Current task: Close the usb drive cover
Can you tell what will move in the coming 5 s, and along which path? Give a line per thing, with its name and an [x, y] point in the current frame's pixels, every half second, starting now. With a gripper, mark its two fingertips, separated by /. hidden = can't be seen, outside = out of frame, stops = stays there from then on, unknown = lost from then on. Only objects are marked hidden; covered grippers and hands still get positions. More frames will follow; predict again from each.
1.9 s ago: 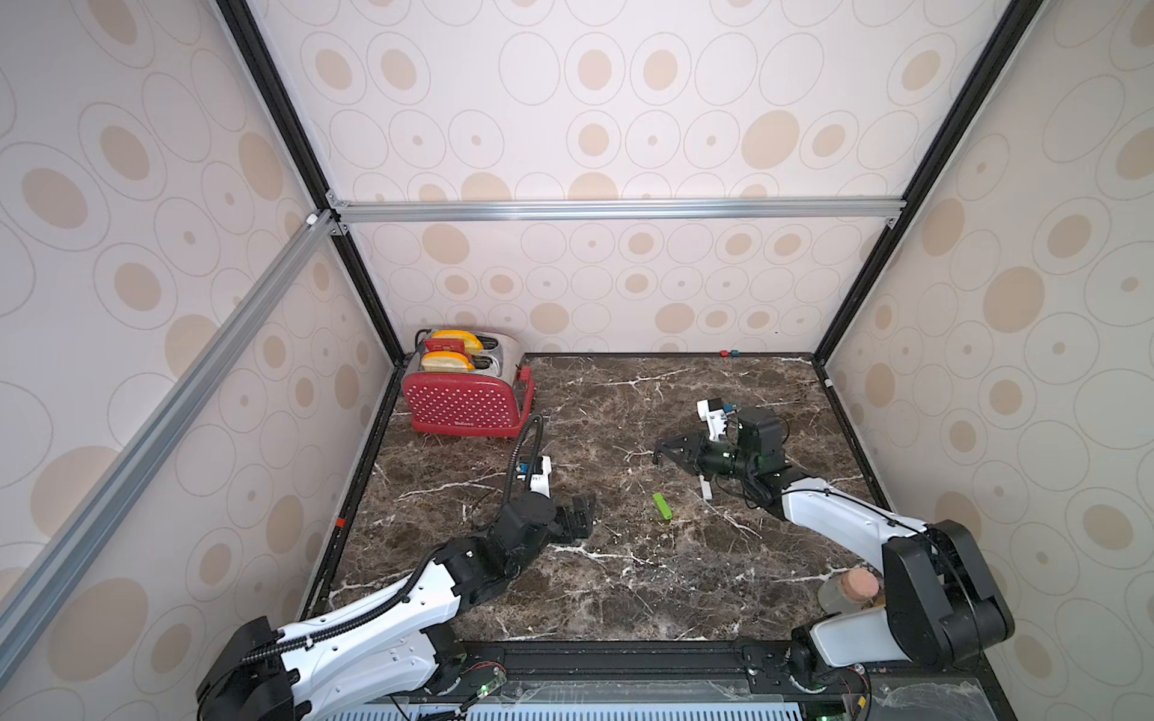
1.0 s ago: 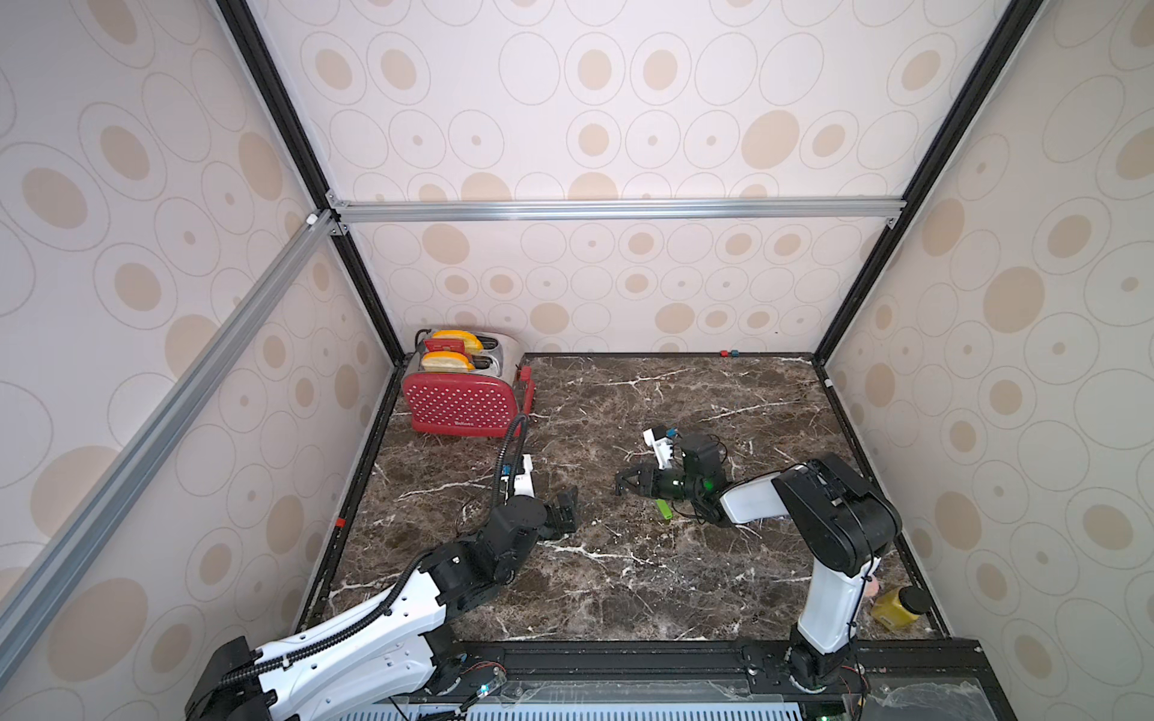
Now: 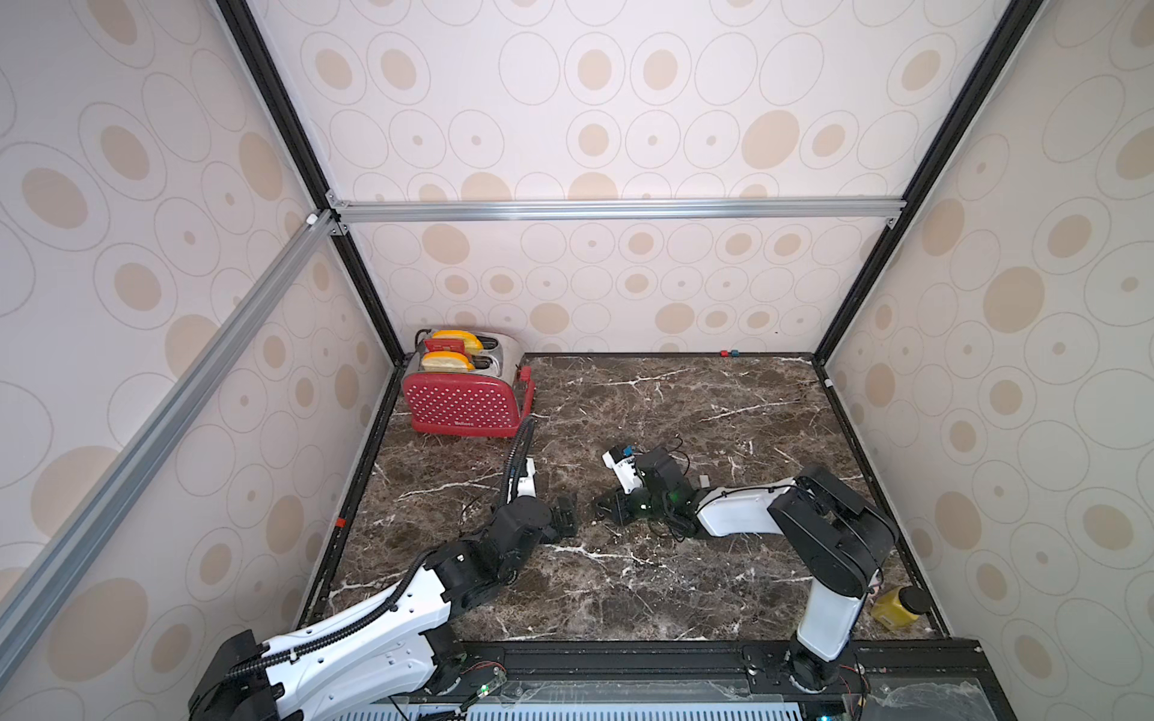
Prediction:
robot's left gripper: [530, 500]/[574, 494] [532, 504]/[576, 499] [536, 510]/[579, 505] [540, 501]/[579, 488] [553, 502]/[586, 483] [567, 502]/[590, 488] [569, 514]/[582, 507] [580, 509]/[593, 502] [587, 509]/[595, 504] stops
robot's right gripper: [593, 506]/[597, 504] [597, 522]/[608, 516] [608, 506]/[622, 499] [611, 547]/[621, 542] [609, 552]/[617, 548] [611, 537]/[619, 534] [613, 532]/[620, 529] [607, 540]/[614, 538] [606, 535]/[613, 533] [608, 531]/[615, 529] [613, 525]/[619, 523]

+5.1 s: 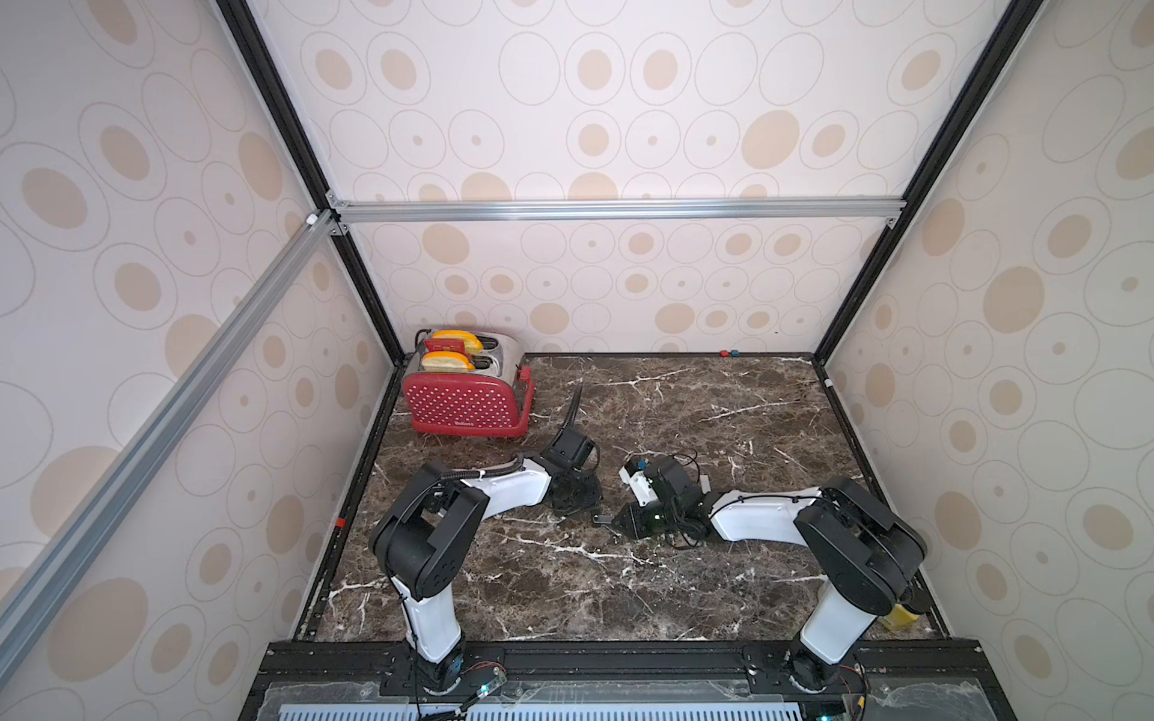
robot's left gripper: [593, 507]/[600, 504] [593, 507]/[596, 505] [593, 507]/[595, 506] [592, 508]/[594, 507] [592, 508]/[594, 507] [589, 510]/[590, 509] [583, 513]/[584, 512] [578, 524]/[579, 524] [580, 528]/[580, 528] [582, 520]/[582, 520] [582, 518]/[582, 518]
robot's right gripper: [612, 525]/[619, 523] [606, 531]/[612, 529] [607, 531]/[612, 530] [598, 542]/[604, 539] [600, 531]/[605, 529] [598, 522]/[604, 520] [607, 521]/[613, 519] [606, 509]/[612, 507] [597, 506]/[603, 504] [597, 507]/[602, 505] [609, 510]/[613, 509]

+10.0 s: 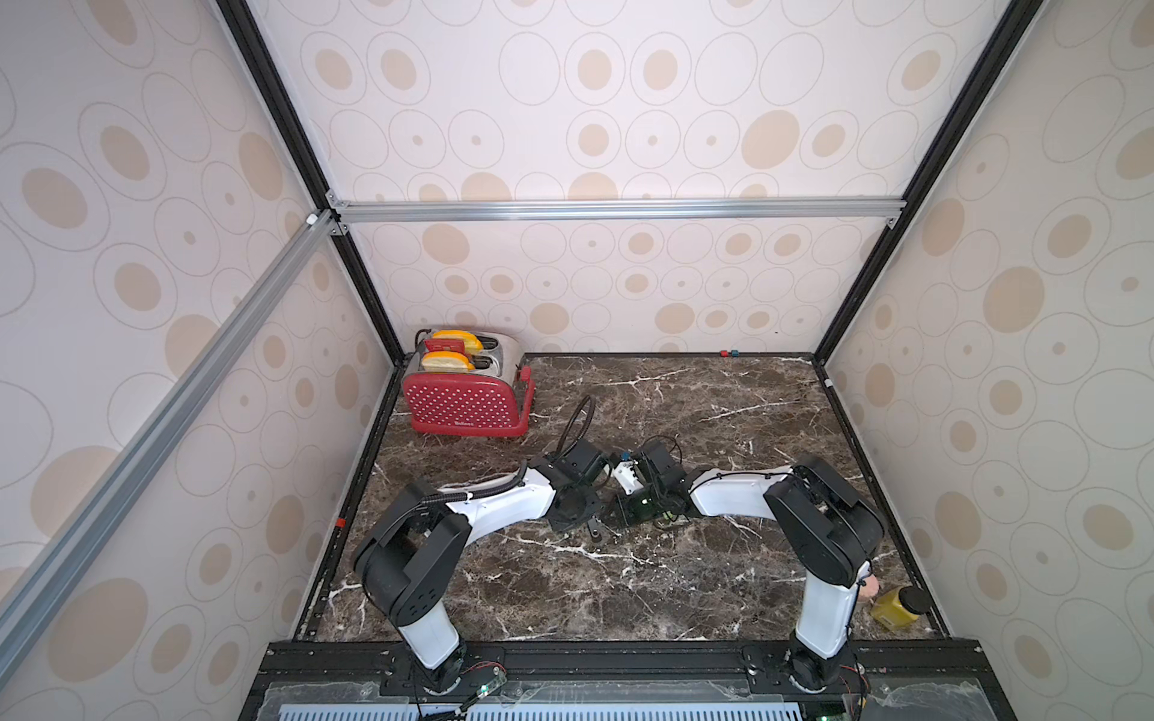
robot's left gripper: [583, 515]/[583, 515] [578, 523]/[578, 523] [565, 507]/[567, 507] [532, 469]/[567, 455] [495, 445]/[542, 430] [474, 432]/[525, 421] [462, 436]/[512, 428] [444, 444]/[492, 433] [428, 448]/[475, 436] [417, 462]/[462, 452] [420, 455]/[463, 445]
robot's right gripper: [603, 520]/[603, 520] [601, 522]/[601, 522] [627, 511]/[627, 511] [663, 451]/[694, 439] [709, 443]/[759, 430] [747, 435]/[798, 425] [774, 442]/[826, 438] [761, 455]/[809, 450] [750, 455]/[796, 446] stops

